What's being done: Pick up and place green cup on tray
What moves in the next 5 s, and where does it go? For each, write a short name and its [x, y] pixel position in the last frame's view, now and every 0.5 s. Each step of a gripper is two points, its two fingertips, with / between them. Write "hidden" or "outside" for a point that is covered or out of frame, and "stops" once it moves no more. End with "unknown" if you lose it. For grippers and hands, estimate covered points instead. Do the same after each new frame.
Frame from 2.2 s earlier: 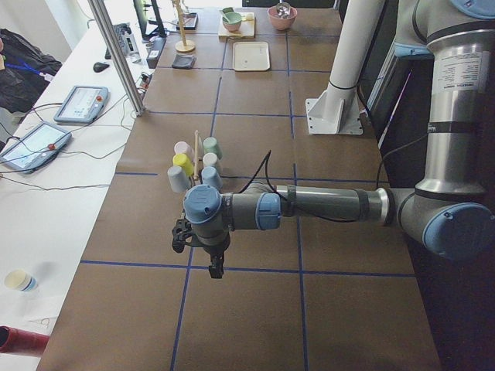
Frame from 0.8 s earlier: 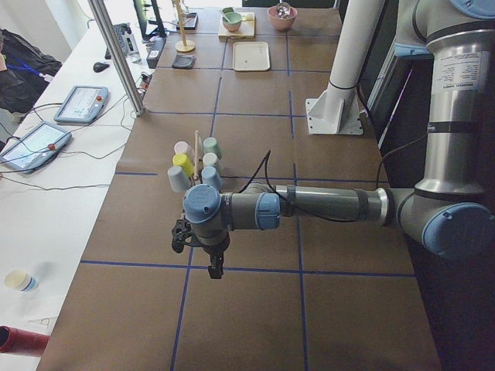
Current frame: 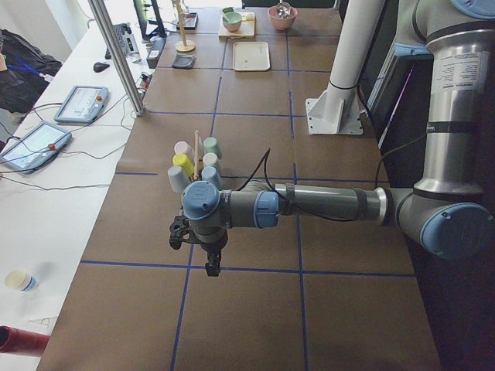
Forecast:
cream rectangular tray: [251, 56] [251, 56] [251, 56] [251, 56] [251, 56] [251, 56] [251, 56] [249, 54] [246, 53] [243, 51] [239, 69]
robot's right gripper: [244, 11]/[245, 5] [245, 24]/[246, 18] [249, 36]/[250, 30] [253, 43]/[254, 37] [254, 46]/[254, 40] [254, 46]/[254, 41] [255, 46]/[254, 44] [254, 44]/[254, 44] [253, 43]/[253, 43] [249, 40]/[249, 40] [243, 53]/[243, 52]

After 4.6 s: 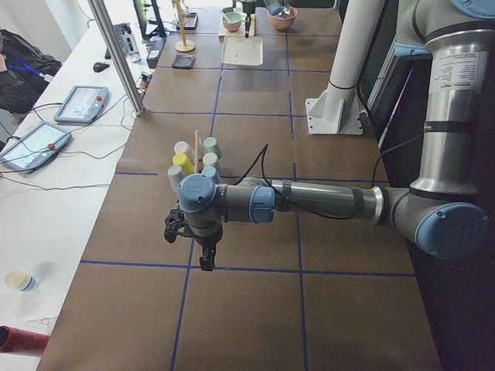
cream rectangular tray: [242, 50] [238, 74] [240, 91] [246, 106] [247, 109] [247, 112] stops
robot's left gripper: [212, 265]/[217, 238] [212, 266]/[217, 238] [212, 266]/[217, 238] [212, 267]/[217, 239] [212, 266]/[217, 239] [207, 261]/[213, 233] [183, 225]/[197, 201] [184, 182]/[203, 165] [198, 152]/[219, 147] [212, 122]/[233, 128] [216, 122]/[237, 133]
robot's right gripper: [247, 40]/[247, 40] [244, 59]/[244, 59] [251, 85]/[252, 84] [255, 91]/[255, 91] [256, 92]/[256, 91] [252, 89]/[253, 85] [245, 73]/[248, 68] [240, 56]/[243, 50] [240, 47]/[242, 40] [240, 39]/[241, 31] [239, 34]/[239, 26]

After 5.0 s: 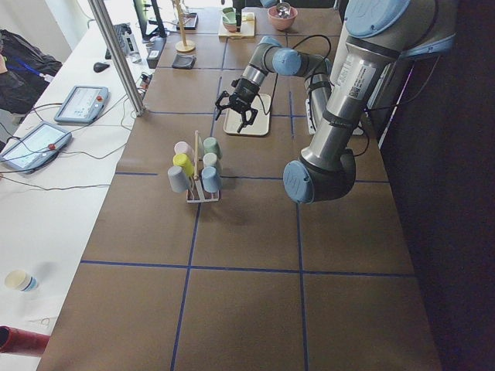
robot's left gripper: [216, 122]/[237, 133] [210, 119]/[228, 134] [214, 125]/[228, 138] [215, 134]/[228, 145] [214, 138]/[226, 149] [212, 140]/[224, 150] [209, 143]/[221, 153] [207, 145]/[218, 155] [205, 146]/[217, 156] [204, 145]/[216, 156] [204, 147]/[213, 155]

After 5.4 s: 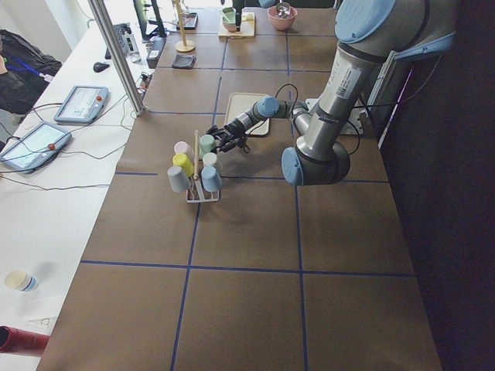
pale green cup: [208, 145] [207, 141] [206, 137] [209, 124] [211, 110] [218, 103] [227, 100] [237, 98] [242, 98] stops
robot's left gripper: [202, 145]/[211, 153] [201, 139]/[210, 147] [200, 135]/[209, 144] [201, 122]/[210, 131] [202, 104]/[212, 116] [213, 100]/[224, 112] [226, 101]/[238, 106] [234, 98]/[244, 97] [235, 100]/[244, 95] [236, 105]/[245, 98] [241, 109]/[249, 102]

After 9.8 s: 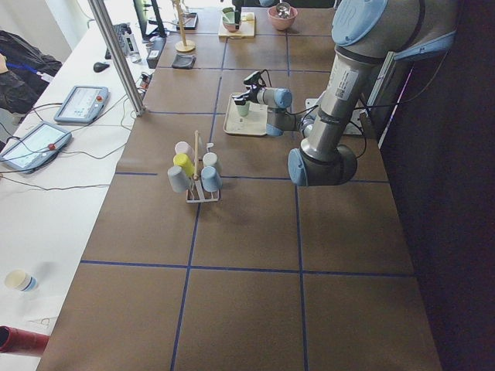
robot's left gripper: [234, 97]/[246, 88] [225, 75]/[239, 66] [195, 82]/[210, 71] [169, 117]/[185, 101] [175, 193]/[190, 172] [203, 253]/[213, 227] [211, 261]/[220, 235] [217, 280]/[224, 251] [224, 285]/[230, 255] [223, 286]/[229, 257] [220, 293]/[225, 263]
robot's right gripper: [238, 31]/[240, 24] [238, 30]/[239, 24] [237, 29]/[238, 22] [236, 27]/[237, 20] [234, 23]/[236, 17] [233, 13]/[234, 7] [240, 5]/outside [243, 4]/outside stops

